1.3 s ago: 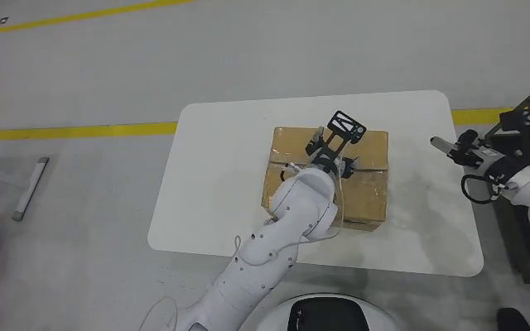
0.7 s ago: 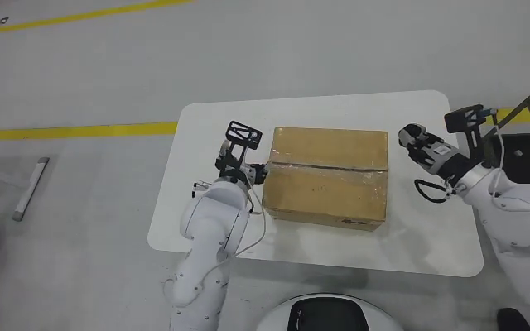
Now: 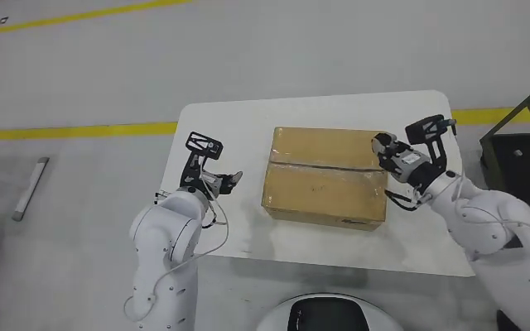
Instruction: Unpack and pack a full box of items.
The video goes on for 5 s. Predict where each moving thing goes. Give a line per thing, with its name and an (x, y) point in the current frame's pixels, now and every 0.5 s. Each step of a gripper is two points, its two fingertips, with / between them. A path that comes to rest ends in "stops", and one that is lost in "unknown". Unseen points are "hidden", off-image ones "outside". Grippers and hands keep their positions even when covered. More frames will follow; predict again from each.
robot's right gripper: (370, 140)/(370, 140) (296, 148)/(297, 148) (277, 155)/(277, 155) (288, 159)/(288, 159) (302, 156)/(302, 156) (321, 158)/(321, 158) (345, 160)/(345, 160) (374, 160)/(374, 159) (400, 140)/(400, 140) (321, 167)/(321, 167) (350, 174)/(350, 174)

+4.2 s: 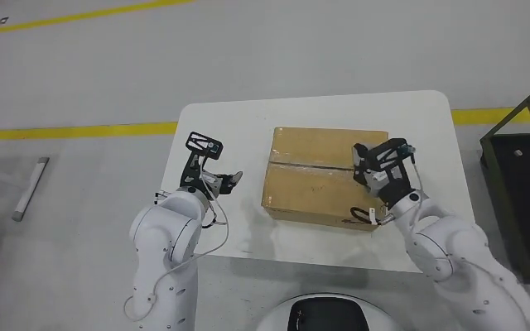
robot's left gripper: (194, 157)/(244, 177) (194, 157)/(244, 177) (194, 157)/(244, 177) (194, 157)/(244, 177) (206, 145)/(259, 170) (227, 155)/(281, 183) (180, 156)/(241, 162) (190, 162)/(250, 166) stops
robot's right gripper: (351, 148)/(351, 148) (332, 169)/(332, 169) (361, 170)/(362, 170) (390, 165)/(390, 165) (476, 124)/(476, 124) (465, 142)/(466, 142) (461, 158)/(462, 158) (434, 172)/(487, 162) (430, 177)/(496, 164) stops

